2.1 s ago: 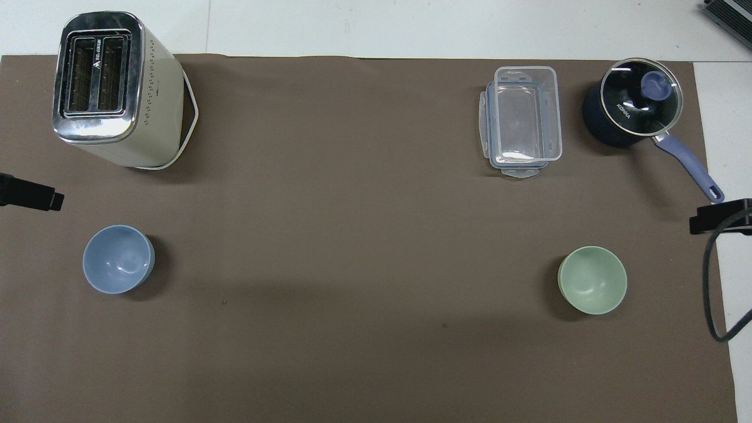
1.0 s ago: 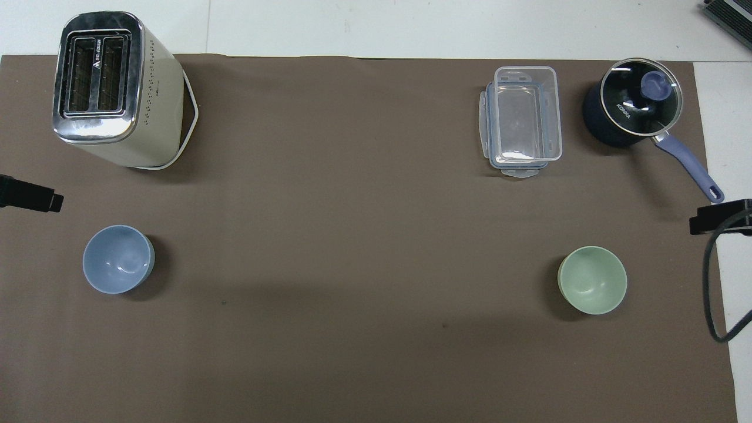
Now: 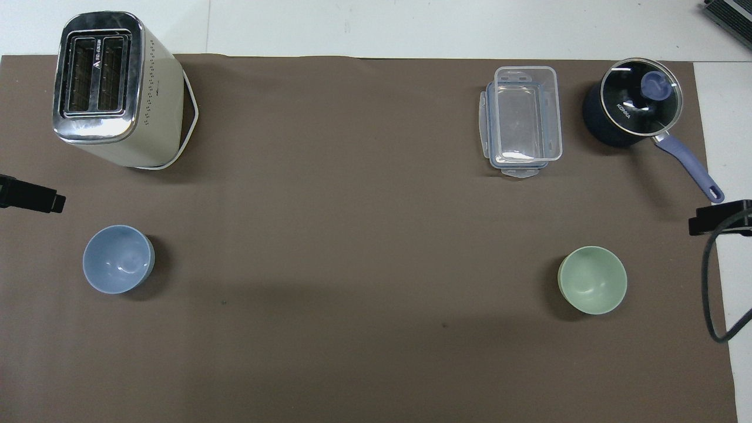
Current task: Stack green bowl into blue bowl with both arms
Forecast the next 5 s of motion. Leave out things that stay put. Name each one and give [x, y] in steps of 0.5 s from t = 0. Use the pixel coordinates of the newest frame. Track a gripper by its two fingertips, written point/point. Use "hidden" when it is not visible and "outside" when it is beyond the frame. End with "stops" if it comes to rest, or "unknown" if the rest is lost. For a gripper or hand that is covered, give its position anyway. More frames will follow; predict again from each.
robot's left gripper: [55, 202]/outside [55, 203]/outside [55, 203]/outside [55, 203]/outside [58, 207]/outside [55, 223]/outside [57, 237]/[9, 225] [89, 251]/[51, 242] [108, 259]/[78, 253] [97, 261]/[91, 260] [94, 255]/[92, 254]

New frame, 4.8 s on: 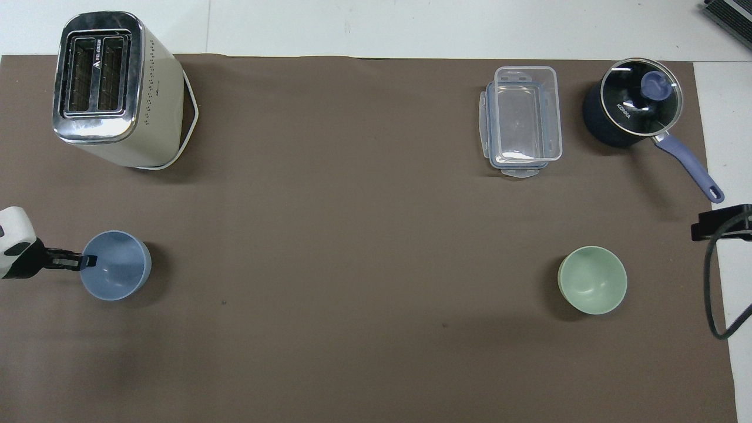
blue bowl: [115, 266] [136, 262] [245, 260] [309, 270] [356, 276] stops
robot's left gripper: [91, 259]/[89, 259] [112, 252]/[110, 252] [216, 254]/[214, 254] [314, 267]/[312, 267] [329, 272]/[324, 271] [336, 248]/[297, 247] [238, 203]/[185, 199] [145, 177]/[83, 170] [122, 178]/[58, 171] [124, 196]/[62, 189] [125, 194]/[62, 188]
robot's right gripper: outside/[701, 234] outside/[702, 236] outside/[702, 236] outside/[702, 236] outside/[701, 238] [747, 240]/[682, 235] [720, 246]/[662, 243] [682, 261]/[634, 261] [660, 277]/[615, 279] [645, 279]/[611, 281] [630, 281]/[610, 282]

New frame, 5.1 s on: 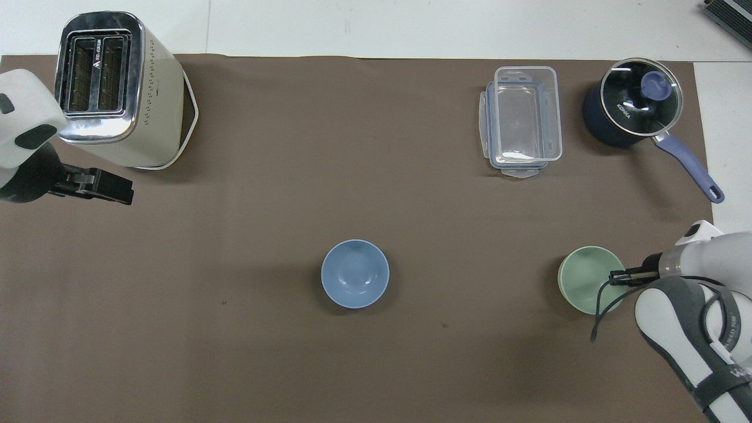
green bowl: [592, 280] [599, 278] [603, 263] [545, 257] [485, 274] [436, 281] [397, 280] [362, 279] [355, 274] stops
robot's right gripper: [627, 281]/[612, 282] [629, 280]/[627, 280] [639, 265]/[637, 265] [588, 258]/[586, 258] [530, 274]/[528, 274] [471, 289]/[469, 289] [440, 286]/[438, 286] [392, 286]/[390, 285] [389, 279]/[386, 279] stops

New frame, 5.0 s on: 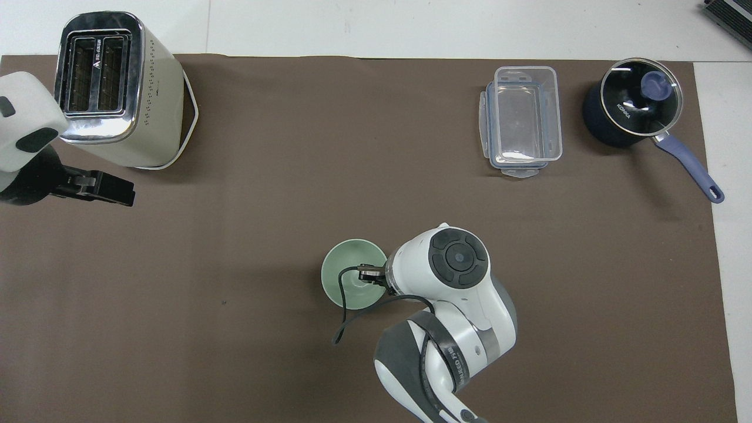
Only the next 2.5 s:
robot's right gripper: [394, 282]/[379, 280] [441, 261]/[395, 254] [513, 227]/[459, 219] [599, 208]/[538, 201] [648, 207]/[582, 198] [746, 225]/[674, 210]

